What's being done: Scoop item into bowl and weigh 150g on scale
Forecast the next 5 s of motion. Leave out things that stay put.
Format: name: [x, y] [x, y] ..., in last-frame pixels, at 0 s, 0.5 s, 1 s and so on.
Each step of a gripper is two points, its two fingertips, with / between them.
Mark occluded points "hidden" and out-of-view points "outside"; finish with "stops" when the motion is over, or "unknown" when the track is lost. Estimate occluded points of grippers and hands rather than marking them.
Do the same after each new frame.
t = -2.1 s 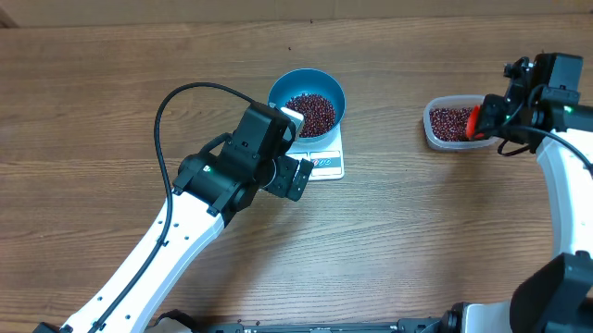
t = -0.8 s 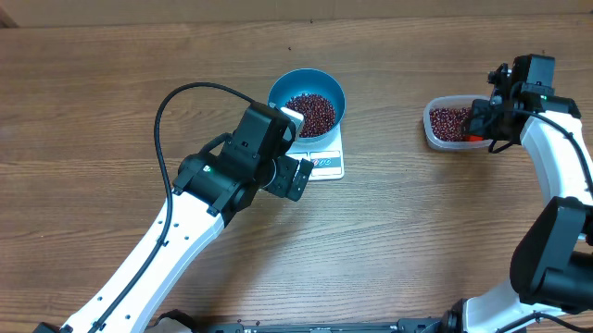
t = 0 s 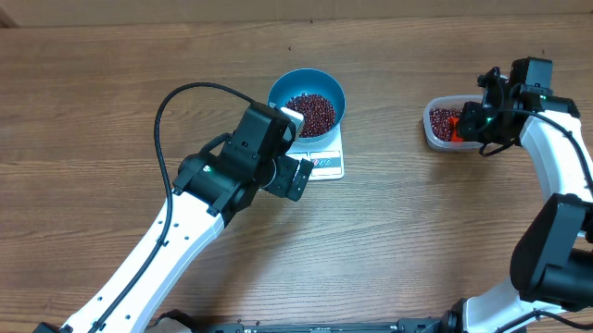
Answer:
red measuring scoop with blue handle: [461, 128] [455, 127] [451, 126] [454, 125] [455, 123] [452, 123] [461, 120] [469, 113] [465, 111] [445, 108] [400, 106]
robot's right gripper: [455, 125]/[455, 125] [447, 125]/[447, 125] [447, 121]/[447, 121] [458, 119]/[458, 119] [452, 118]/[452, 118] [451, 119]/[451, 119] [472, 120]/[472, 120] [481, 113]/[481, 113] [479, 114]/[479, 114] [462, 109]/[462, 109] [409, 105]/[409, 105]

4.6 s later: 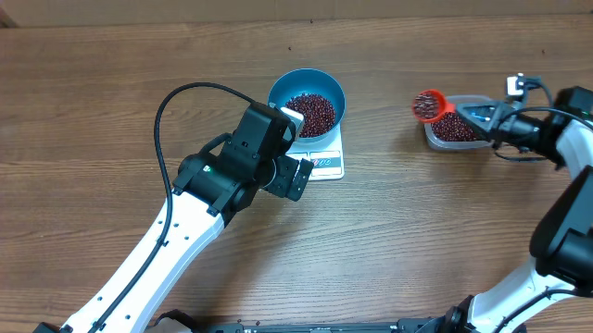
red measuring scoop with blue handle: [436, 106] [391, 106] [350, 105] [330, 104] [328, 86] [326, 85] [322, 87] stops
robot's right gripper: [451, 107]/[451, 107] [401, 105]/[401, 105] [368, 96]/[368, 96] [345, 92]/[345, 92] [341, 77]/[341, 77] [339, 78]/[339, 78] [336, 81]/[336, 81] stops

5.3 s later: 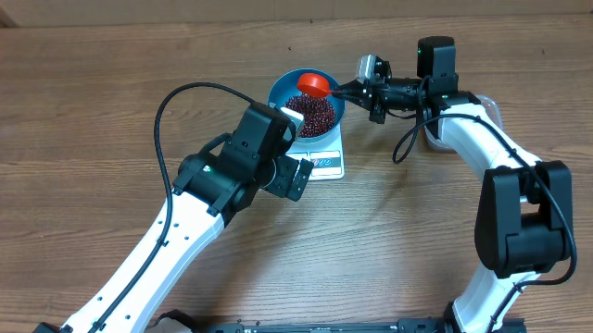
red measuring scoop with blue handle: [320, 87] [320, 87] [320, 88] [365, 60] [428, 56] [474, 104] [476, 117] [470, 122] [464, 127] [457, 128] [457, 124]
robot's right gripper: [334, 83]/[334, 83] [334, 83]/[334, 83] [334, 84]/[334, 84] [347, 70]/[347, 70] [453, 53]/[453, 53] [483, 108]/[483, 108] [487, 120]/[487, 120] [471, 120]/[471, 120] [467, 125]/[467, 125] [455, 129]/[455, 129] [452, 131]/[452, 131]

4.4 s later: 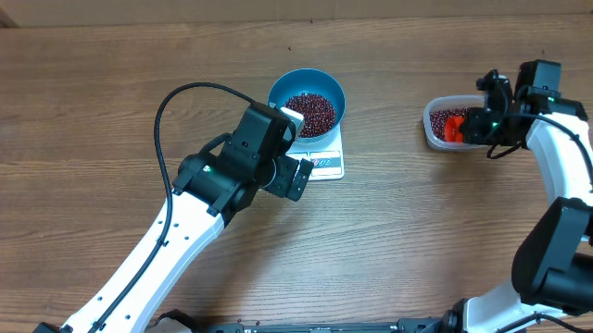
red measuring scoop with blue handle: [457, 129] [457, 125] [457, 121] [457, 117] [458, 115] [423, 101] [365, 95] [338, 86] [329, 84] [324, 86] [322, 86]
robot's right gripper: [459, 128]/[459, 128] [447, 130]/[447, 130] [460, 129]/[460, 129] [460, 120]/[460, 120] [465, 119]/[465, 119] [435, 105]/[435, 105] [377, 94]/[377, 94] [350, 83]/[350, 83] [349, 83]/[349, 83] [337, 86]/[337, 86] [337, 87]/[337, 87]

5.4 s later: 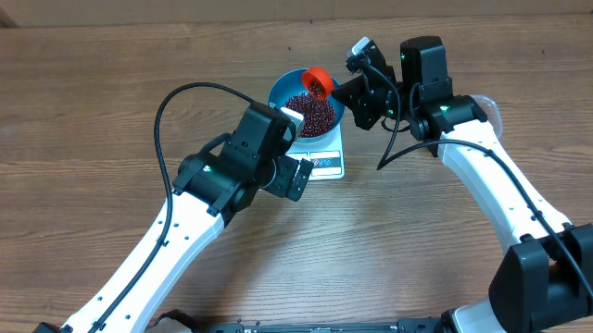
red measuring scoop with blue handle: [322, 84] [322, 83] [323, 85] [324, 84] [326, 87] [327, 87] [328, 89] [350, 83] [402, 83] [436, 92] [477, 101]
robot's right gripper: [337, 85]/[337, 85] [338, 84]/[338, 84] [338, 86]/[338, 86] [339, 86]/[339, 86] [340, 88]/[340, 88] [341, 87]/[341, 87] [341, 89]/[341, 89] [366, 82]/[366, 82] [416, 86]/[416, 86] [445, 95]/[445, 95] [486, 108]/[486, 108]

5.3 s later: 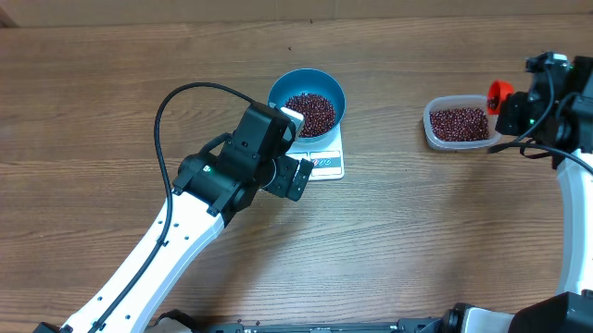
red measuring scoop with blue handle: [502, 99] [501, 103] [473, 121] [466, 130] stops
robot's right gripper: [504, 108]/[504, 108] [499, 108]/[499, 108] [473, 122]/[473, 122] [443, 121]/[479, 140] [445, 135]/[487, 151] [446, 133]/[491, 142] [449, 132]/[495, 140] stops

